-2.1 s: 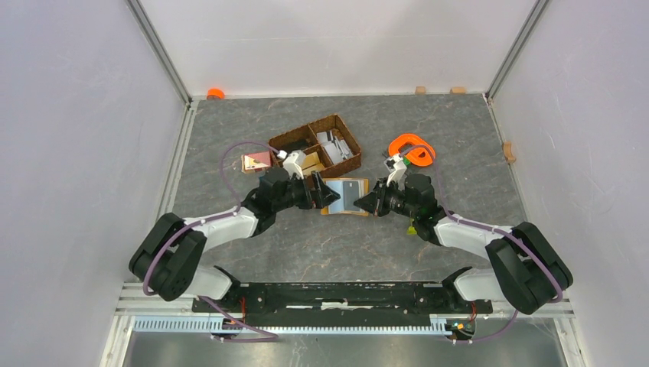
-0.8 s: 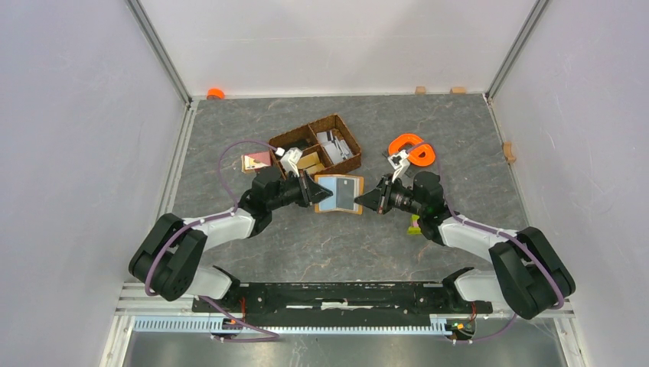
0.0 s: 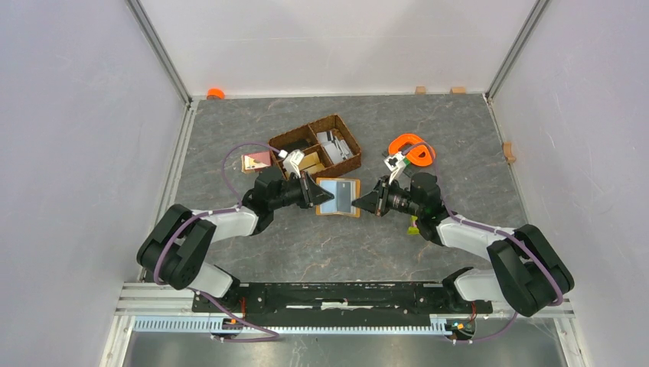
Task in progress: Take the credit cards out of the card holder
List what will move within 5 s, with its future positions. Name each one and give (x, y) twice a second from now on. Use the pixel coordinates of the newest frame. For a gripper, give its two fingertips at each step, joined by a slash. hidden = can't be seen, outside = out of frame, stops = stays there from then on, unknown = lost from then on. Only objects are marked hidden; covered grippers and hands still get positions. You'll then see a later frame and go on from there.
dark credit card: (343, 197) (343, 198) (345, 200) (346, 203) stops
robot's left gripper: (333, 196)/(333, 196) (333, 197)/(334, 197) (339, 200)/(339, 200) (341, 203)/(342, 203) (342, 207)/(342, 207) (343, 208)/(343, 208) (341, 206)/(341, 206) (336, 205)/(348, 203) (336, 206)/(349, 204) (337, 206)/(350, 203) (341, 207)/(348, 205)
robot's right gripper: (353, 202)/(353, 202) (352, 203)/(352, 203) (353, 204)/(353, 204) (350, 207)/(354, 206) (348, 208)/(356, 206) (346, 209)/(357, 205) (347, 209)/(358, 206) (349, 211)/(360, 208) (348, 213)/(359, 210) (344, 210)/(353, 207) (339, 214)/(349, 209)

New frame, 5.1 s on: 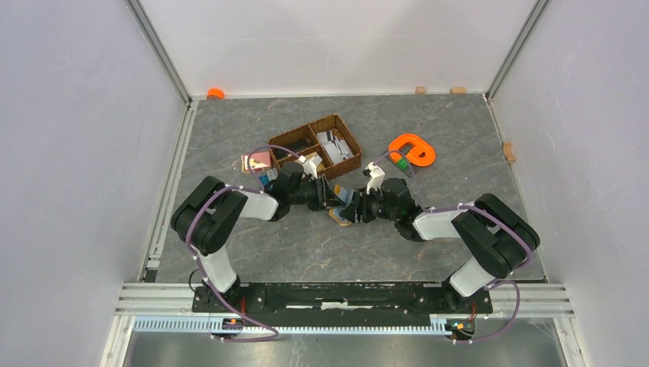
orange card holder: (342, 205) (344, 204) (349, 204) (352, 200) (354, 198) (357, 199) (360, 200) (362, 198) (360, 199) (355, 199) (352, 203)
dark credit card: (348, 206) (351, 204) (357, 201) (360, 197) (362, 196) (363, 197) (366, 199) (368, 197) (366, 198) (361, 198) (357, 203)
robot's left gripper: (342, 206)/(345, 205) (340, 205)/(342, 205) (336, 207)/(346, 204) (320, 190)/(336, 190) (292, 193)/(310, 187) (303, 189)/(324, 187) (314, 191)/(333, 191) (318, 190)/(337, 193) (328, 193)/(345, 199) (339, 197)/(350, 200) (344, 202)/(344, 202)
robot's right gripper: (340, 213)/(349, 209) (353, 206)/(356, 205) (354, 208)/(356, 207) (357, 203)/(359, 202) (362, 201)/(365, 200) (364, 202)/(366, 202) (367, 203)/(370, 203) (369, 201)/(372, 200) (367, 202)/(369, 202) (361, 203)/(363, 202) (359, 207)/(365, 204)

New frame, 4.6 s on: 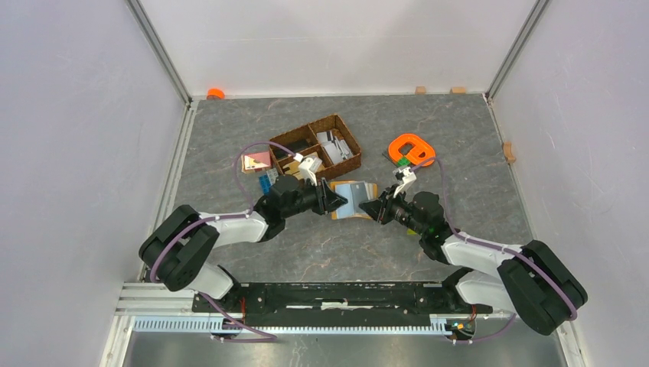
orange card holder: (354, 200) (351, 204) (347, 206) (347, 206) (348, 207) (350, 209) (352, 211) (353, 213) (355, 217) stops
dark credit card: (359, 198) (356, 204) (352, 206) (351, 206) (351, 207) (351, 209) (352, 210) (354, 213) (357, 216) hidden hidden
robot's left gripper: (344, 199)/(347, 200) (342, 202)/(342, 202) (341, 203)/(341, 203) (342, 205)/(342, 205) (343, 206)/(343, 206) (344, 206)/(344, 206) (348, 209)/(348, 209) (348, 208)/(355, 210) (350, 211)/(363, 216) (354, 212)/(360, 215) (352, 209)/(352, 209)
robot's right gripper: (360, 203)/(362, 202) (360, 204)/(367, 201) (362, 205)/(364, 204) (362, 206)/(362, 206) (358, 208)/(358, 208) (354, 206)/(356, 205) (350, 210)/(359, 205) (355, 211)/(357, 210) (356, 212)/(356, 212) (358, 215)/(358, 215) (360, 212)/(363, 211)

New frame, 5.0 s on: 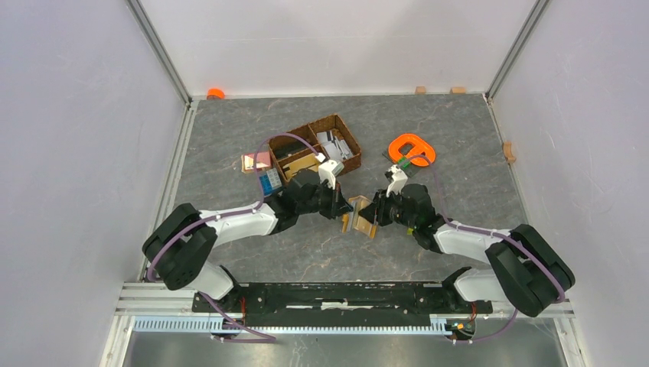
orange card holder: (359, 216) (358, 214) (356, 212) (353, 210) (353, 209) (356, 208) (357, 212) (356, 211) (357, 209) (357, 202) (360, 200)
robot's right gripper: (360, 212)/(364, 211) (349, 214)/(362, 208) (349, 213)/(360, 209) (352, 210)/(358, 208) (358, 206)/(362, 205) (357, 209)/(368, 207) (362, 212)/(366, 211) (364, 211)/(364, 210) (366, 208)/(367, 208) (368, 200)/(370, 200) (371, 199)/(373, 198)

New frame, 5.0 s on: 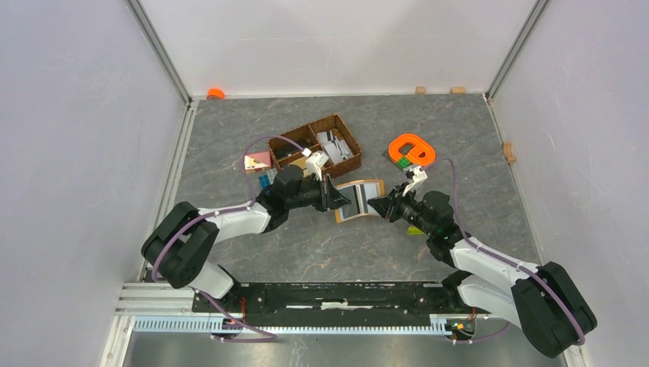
orange card holder: (360, 200) (363, 195) (372, 191) (381, 188) (387, 189) (382, 192) (371, 195) (366, 211) (363, 205) stops
dark credit card: (351, 201) (355, 196) (364, 192) (372, 189) (379, 190) (374, 193) (363, 197) (357, 212) (354, 206) stops
robot's left gripper: (348, 200)/(348, 200) (352, 194)/(353, 195) (367, 190)/(368, 191) (368, 191)/(369, 191) (374, 190)/(375, 190) (366, 194)/(366, 195) (361, 197)/(361, 197) (357, 211)/(357, 212) (353, 206)/(353, 206) (347, 202)/(352, 205) (346, 200)/(350, 203)
robot's right gripper: (372, 198)/(374, 198) (376, 194)/(378, 194) (390, 193)/(392, 192) (400, 187)/(420, 189) (403, 189)/(421, 191) (403, 190)/(421, 192) (387, 195)/(410, 194) (370, 202)/(388, 195) (372, 199)/(373, 199) stops

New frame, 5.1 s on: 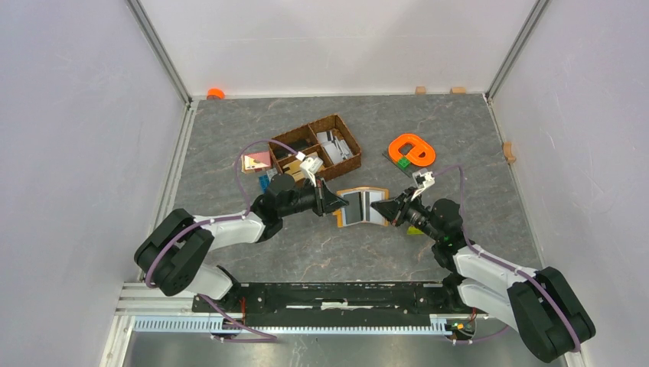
orange card holder: (362, 207) (359, 203) (360, 205) (365, 206) (366, 205) (367, 205) (367, 206) (366, 207) (364, 207) (358, 201) (337, 190)
dark credit card: (354, 207) (351, 205) (352, 206) (356, 208) (356, 207) (357, 208) (360, 208) (362, 208) (358, 209) (368, 201) (367, 187)
robot's left gripper: (347, 201)/(347, 201) (345, 200)/(345, 200) (346, 201)/(346, 201) (351, 202)/(351, 202) (351, 201)/(351, 201) (352, 202)/(352, 202) (351, 203)/(351, 203) (348, 201)/(348, 201) (348, 202)/(348, 202) (344, 198)/(344, 198) (330, 189)/(330, 189)
robot's right gripper: (374, 202)/(374, 202) (377, 198)/(388, 195) (371, 200)/(374, 197) (364, 205)/(365, 203) (363, 202)/(363, 202) (363, 204)/(363, 204) (365, 203)/(365, 203) (368, 203)/(368, 201) (362, 205)/(362, 205) (375, 197)/(375, 197) (382, 191)/(382, 191)

